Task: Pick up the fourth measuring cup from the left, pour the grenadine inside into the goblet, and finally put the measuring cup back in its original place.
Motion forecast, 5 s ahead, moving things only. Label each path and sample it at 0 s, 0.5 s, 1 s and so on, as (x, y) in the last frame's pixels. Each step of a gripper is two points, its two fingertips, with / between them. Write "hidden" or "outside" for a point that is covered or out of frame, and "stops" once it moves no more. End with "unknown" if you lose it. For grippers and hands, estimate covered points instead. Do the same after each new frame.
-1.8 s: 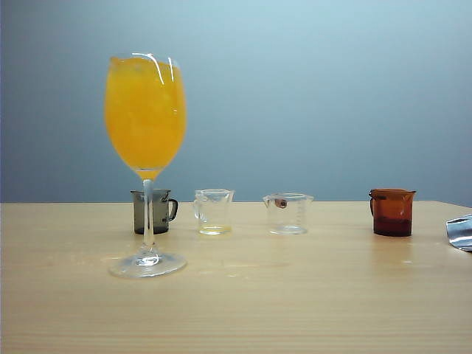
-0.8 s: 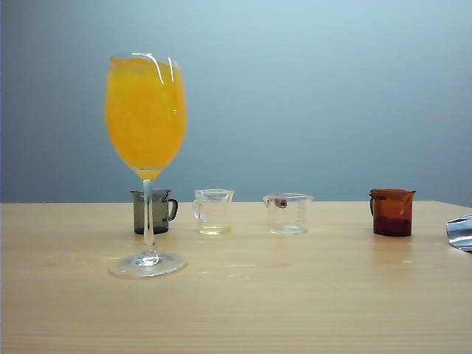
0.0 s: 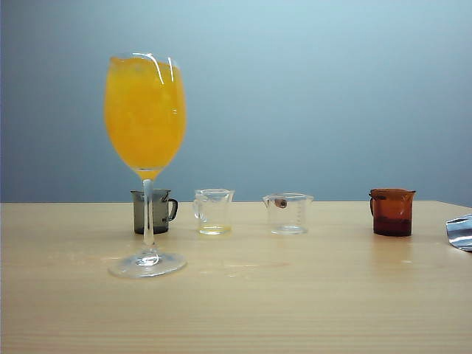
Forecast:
amber measuring cup: (392, 212) (392, 212) (392, 212) (392, 212) (392, 212) (392, 212) (392, 212) (391, 211) (390, 209) (389, 182) (377, 134)
robot's right gripper: outside (466, 88)/(470, 88) (434, 166)/(453, 169) (387, 197)/(438, 203) (372, 199)/(420, 204) (364, 210)/(410, 214) (358, 213)/(401, 217) (358, 213)/(401, 216) (367, 212)/(392, 214) (366, 189)/(391, 191) (361, 143)/(386, 146)

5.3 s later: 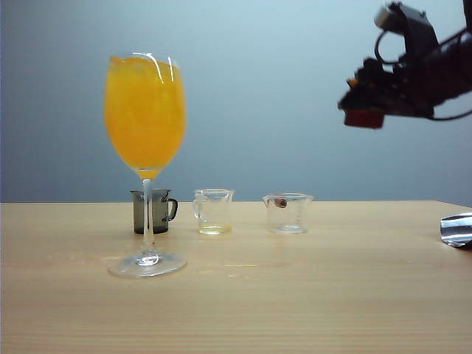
amber measuring cup: (366, 104) (312, 58) (271, 41) (242, 43) (224, 41) (202, 37) (189, 41) (182, 47) (175, 44) (173, 43) (169, 37)
robot's right gripper: (342, 106)/(366, 110) (287, 58)/(311, 66) (245, 40)/(270, 51) (216, 37)/(243, 47) (198, 43)/(225, 51) (168, 36)/(196, 43) (163, 49)/(189, 48) (159, 58)/(182, 50) (153, 54)/(175, 42) (156, 58)/(173, 39) (153, 57)/(167, 36)

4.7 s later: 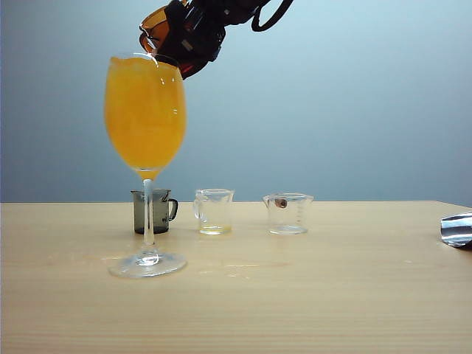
amber measuring cup: (173, 42) (166, 34) (163, 28) (159, 22) stops
robot's right gripper: (157, 58)/(172, 39) (154, 50)/(167, 27) (152, 47)/(164, 22) (154, 42)/(164, 14) (147, 43)/(155, 13) (151, 47)/(157, 16) (152, 48)/(157, 16) (152, 49)/(156, 16) (153, 57)/(154, 23) (154, 57)/(154, 23) (154, 53)/(152, 18)

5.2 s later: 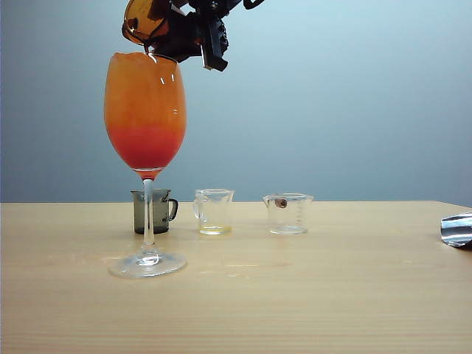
amber measuring cup: (155, 21) (154, 18) (153, 13) (154, 13) (155, 13) (152, 13) (155, 16) (156, 16) (153, 11) (148, 8) (147, 8)
robot's right gripper: (154, 53)/(152, 17) (156, 53)/(150, 16) (156, 46)/(148, 7) (158, 46)/(147, 7) (158, 46)/(145, 6) (156, 45)/(140, 4) (159, 45)/(141, 5) (159, 43)/(140, 2) (156, 38)/outside (150, 35)/outside (150, 35)/outside

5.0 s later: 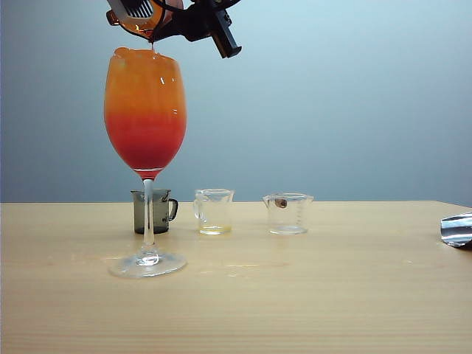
amber measuring cup: (147, 8) (147, 8) (148, 7) (159, 10) (202, 13) (278, 11) (317, 47) (348, 91) (355, 139) (359, 172) (357, 185)
robot's right gripper: (150, 35)/outside (150, 35)/outside (149, 32)/outside (161, 41)/(153, 1) (191, 42)/(201, 14) (261, 19)/(283, 2) (306, 49)/(330, 37) (330, 96)/(358, 87) (335, 144)/(362, 135) (338, 180)/(365, 173) (335, 181)/(363, 176)

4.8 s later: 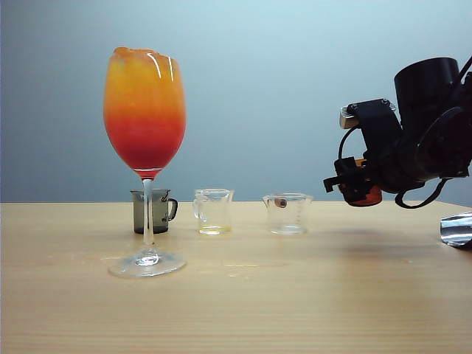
amber measuring cup: (361, 182) (352, 188) (348, 198) (346, 207) (344, 210) stops
robot's right gripper: (342, 186)/(370, 180) (334, 186)/(361, 182) (330, 199)/(356, 194) (325, 212)/(351, 207) (318, 213)/(360, 205) (323, 208)/(365, 200) (355, 202)/(377, 198) (393, 121)/(396, 121) (467, 1)/(471, 2) outside outside

